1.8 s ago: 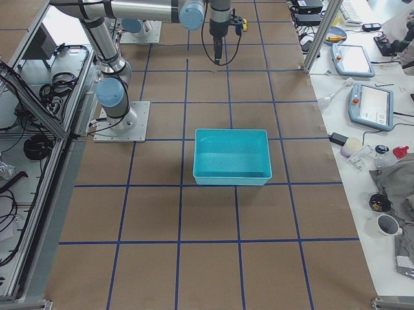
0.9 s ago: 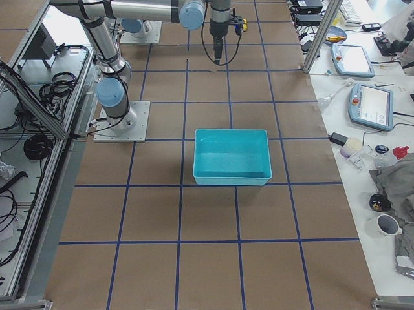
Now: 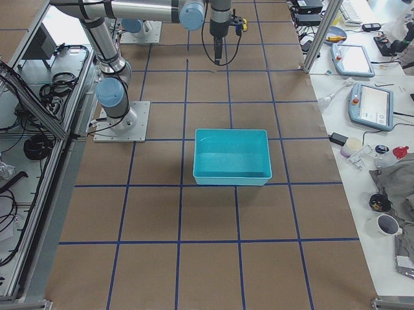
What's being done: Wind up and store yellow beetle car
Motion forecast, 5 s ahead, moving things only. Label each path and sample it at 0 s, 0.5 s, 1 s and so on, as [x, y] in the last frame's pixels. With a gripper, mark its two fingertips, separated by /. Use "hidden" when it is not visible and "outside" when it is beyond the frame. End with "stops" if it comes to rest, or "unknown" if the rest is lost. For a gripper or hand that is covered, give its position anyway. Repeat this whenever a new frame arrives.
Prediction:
robot's left gripper: outside outside outside outside outside outside/[230, 3] [243, 11]/[231, 13] [248, 21]/[235, 20] [250, 23]/[238, 22] stops

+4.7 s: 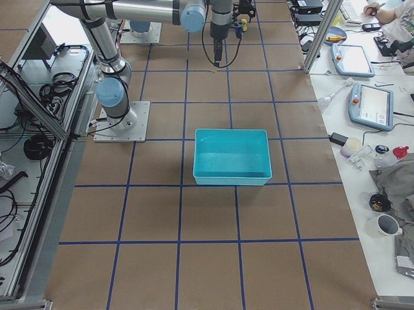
yellow beetle toy car: [245, 25] [244, 25] [244, 24] [244, 24] [244, 22] [243, 19] [242, 16] stops
robot's left gripper: [249, 24]/[236, 24] [248, 25]/[236, 24] [246, 26]/[240, 26] [246, 26]/[240, 26] [246, 25]/[240, 25] [245, 23]/[239, 23] [244, 21]/[238, 21] stops

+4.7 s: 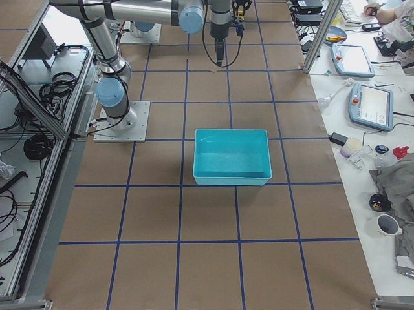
yellow beetle toy car: [241, 13] [241, 14] [241, 16] [242, 29] [243, 46] [245, 70] [247, 94] [248, 107] stops
robot's left gripper: [243, 18]/[237, 18] [243, 18]/[237, 18] [243, 18]/[237, 18] [247, 16]/[235, 16] [247, 16]/[235, 16] [247, 15]/[235, 15] [246, 8]/[234, 10] outside/[227, 0] outside outside outside
robot's right gripper: [218, 53]/[219, 65] [218, 53]/[219, 66] [217, 54]/[218, 66] [218, 54]/[219, 66] [217, 54]/[218, 66] [217, 55]/[218, 67] [217, 55]/[218, 67] [218, 55]/[219, 67] [225, 62]/[232, 73] [233, 75]/[248, 81] [236, 84]/[253, 88]

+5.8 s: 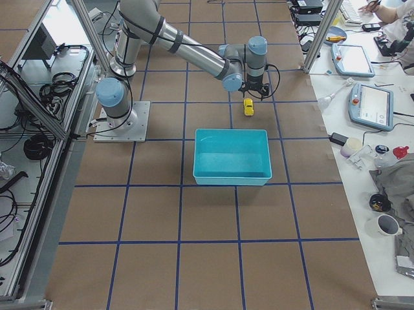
yellow beetle toy car: [248, 107] [248, 107] [248, 107] [248, 106] [248, 105] [249, 103] [252, 100] [250, 124] [243, 141] [238, 150] [235, 152]
robot's right gripper: [245, 97]/[261, 101] [244, 100]/[260, 103] [242, 99]/[258, 103] [239, 102]/[254, 106] [241, 104]/[252, 107] [246, 101]/[254, 102] [248, 101]/[257, 102] [247, 123]/[257, 124] [239, 140]/[249, 142] [229, 150]/[239, 152] [226, 152]/[235, 153]

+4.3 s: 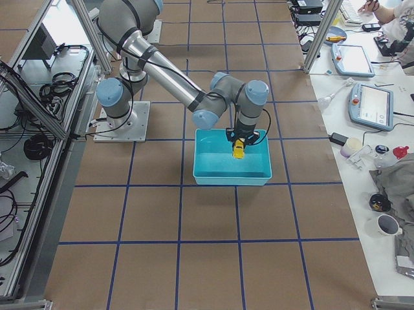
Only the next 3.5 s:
yellow beetle toy car: [239, 149] [236, 151] [234, 153] stops
robot's right gripper: [233, 146]/[243, 148] [227, 152]/[236, 153] [226, 152]/[235, 153] [222, 149]/[240, 152] [222, 133]/[240, 142] [220, 106]/[230, 121] [222, 73]/[226, 87] [220, 50]/[222, 63]

